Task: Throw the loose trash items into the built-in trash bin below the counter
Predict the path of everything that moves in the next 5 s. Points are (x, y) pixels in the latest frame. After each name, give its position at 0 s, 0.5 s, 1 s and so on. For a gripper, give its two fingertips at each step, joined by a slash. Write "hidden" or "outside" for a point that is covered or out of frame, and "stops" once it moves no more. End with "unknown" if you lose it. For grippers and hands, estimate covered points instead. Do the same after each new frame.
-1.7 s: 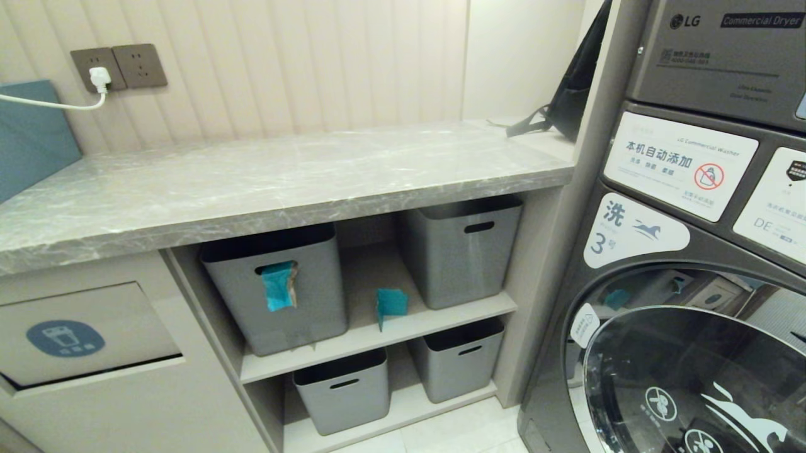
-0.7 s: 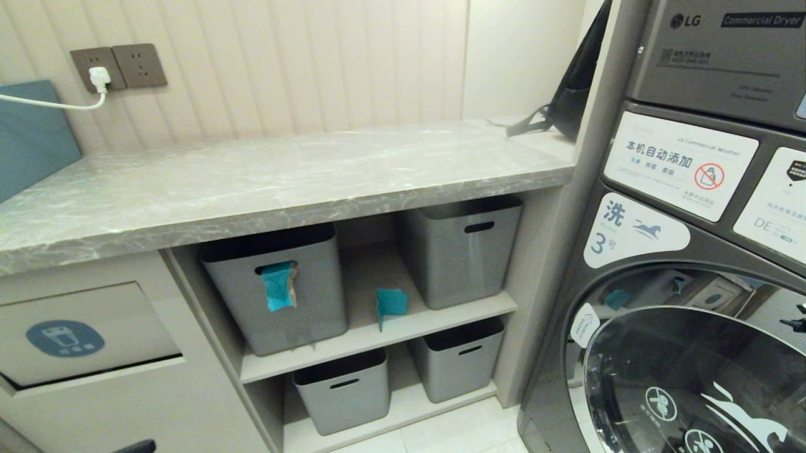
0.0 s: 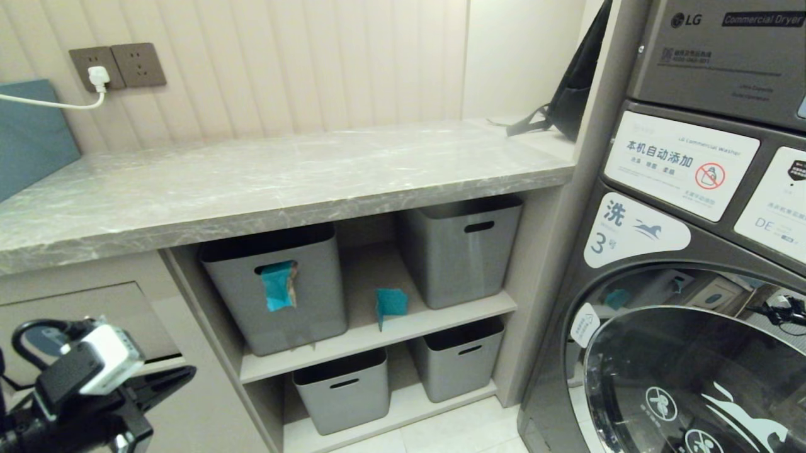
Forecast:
robot's left gripper: (197, 364)/(198, 365) (237, 322)/(238, 323) (241, 379)/(241, 381) (248, 371)/(249, 372) (303, 403)/(304, 404) (305, 381)/(313, 385) (270, 362)/(313, 373) (267, 374)/(326, 378) (275, 369)/(337, 369) (264, 360)/(324, 358) (287, 333)/(342, 328)

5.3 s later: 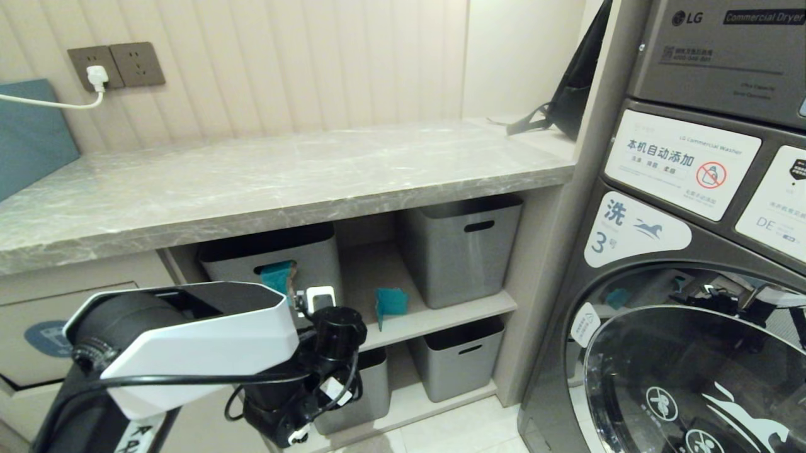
teal cardboard scrap: (280, 286) (280, 286) (280, 286) (280, 286) (278, 286) (278, 284) (278, 284) (273, 296) (229, 316) (166, 335) (135, 356)
robot's left gripper: (286, 319)/(339, 315) (286, 304)/(339, 301) (283, 295)/(336, 292) (283, 295)/(336, 292) (277, 294)/(327, 291) (296, 287)/(311, 286) (300, 286)/(301, 286) (293, 309)/(294, 309) (275, 316)/(277, 316) (176, 355)/(178, 355) (115, 390)/(117, 390)

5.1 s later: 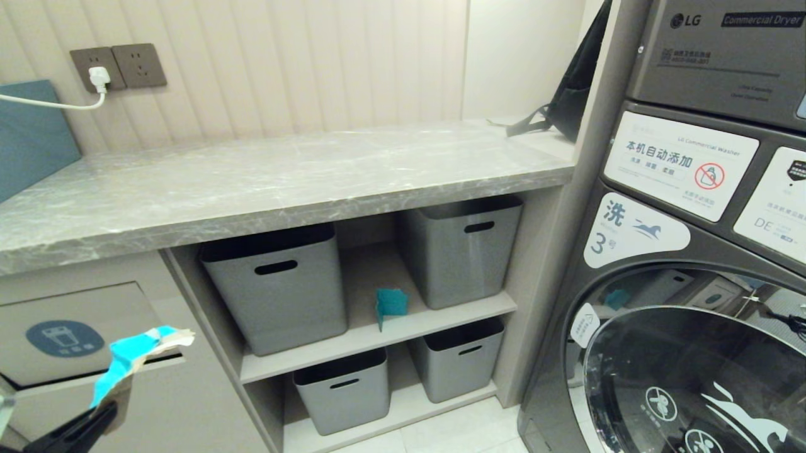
teal cardboard scrap: (135, 359) (124, 382) (114, 406) (116, 407) (89, 420) (79, 426) stops
beige trash bin flap with blue label: (76, 333) (76, 333) (76, 333) (76, 333) (76, 333) (76, 333) (68, 317) (59, 299) (57, 294) (57, 294) (72, 295)
robot's left gripper: (114, 395)/(116, 396) outside outside outside outside outside stops

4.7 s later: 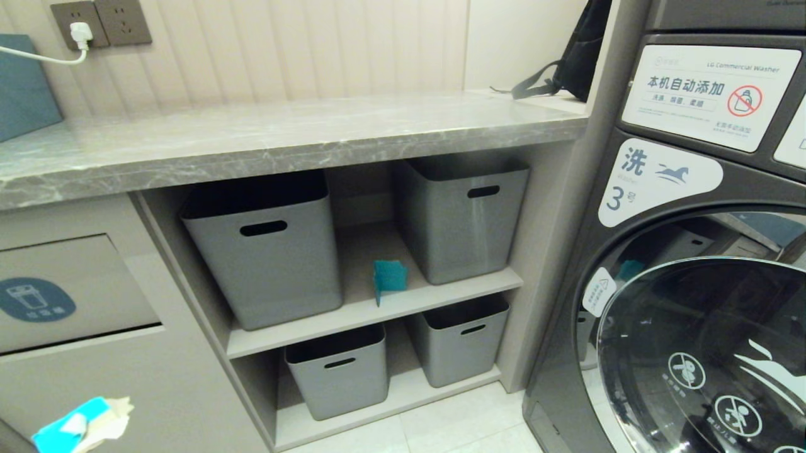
teal cardboard scrap: (82, 427) (82, 427) (83, 427) (78, 421) (63, 396) (89, 339) (155, 316) (188, 297) (180, 305) (174, 307) (174, 310)
beige trash bin flap with blue label: (57, 294) (79, 296) (102, 297) (108, 297) (108, 297) (108, 297) (108, 297) (107, 287) (107, 284) (103, 270) (108, 264)
robot's left gripper: outside outside outside outside (36, 445)/(39, 445) (61, 367)/(64, 367) (155, 324)/(157, 323) (196, 287)/(197, 286) (183, 298)/(184, 297) (178, 294)/(179, 292) (195, 284)/(196, 282)

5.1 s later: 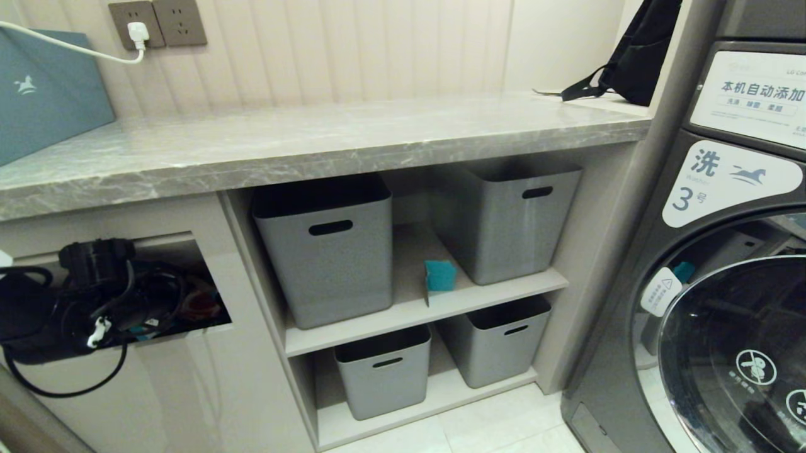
teal cardboard scrap: (174, 311) (174, 311) (170, 317) (164, 321) stops
beige trash bin flap with blue label: (108, 263) (107, 264) (103, 279) (107, 282) stops
robot's left gripper: (196, 284)/(197, 283) (189, 297)/(195, 281) (171, 329)/(187, 292) (149, 320)/(165, 282) (143, 308)/(143, 307) (106, 349)/(107, 348) (100, 399)/(103, 398) (152, 366)/(154, 366) (170, 346)/(172, 346) (181, 328)/(182, 329) (183, 314)/(184, 314)

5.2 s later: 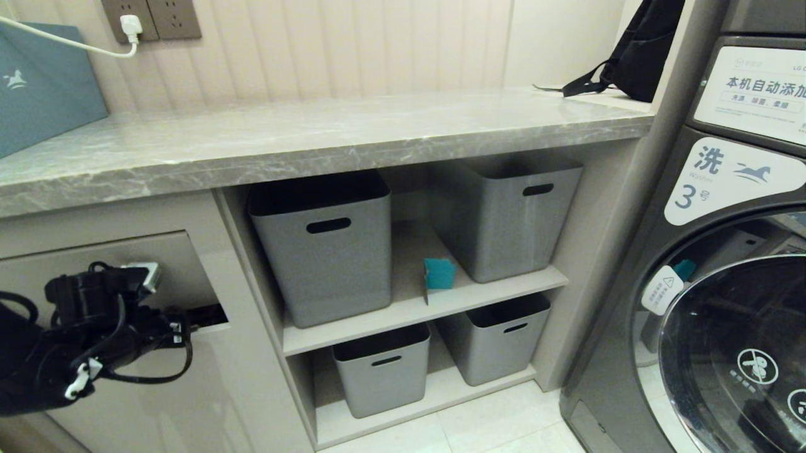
beige trash bin flap with blue label: (108, 283) (101, 249) (101, 249) (107, 267) (112, 288) stops
robot's left gripper: (183, 310)/(185, 310) (179, 281)/(181, 281) (168, 282)/(170, 282) (134, 291)/(136, 291) (124, 300)/(126, 300) (123, 338)/(125, 338) (140, 352)/(142, 352) (151, 350)/(153, 350) (145, 344)/(147, 344) (132, 362)/(134, 362) (165, 337)/(167, 337)

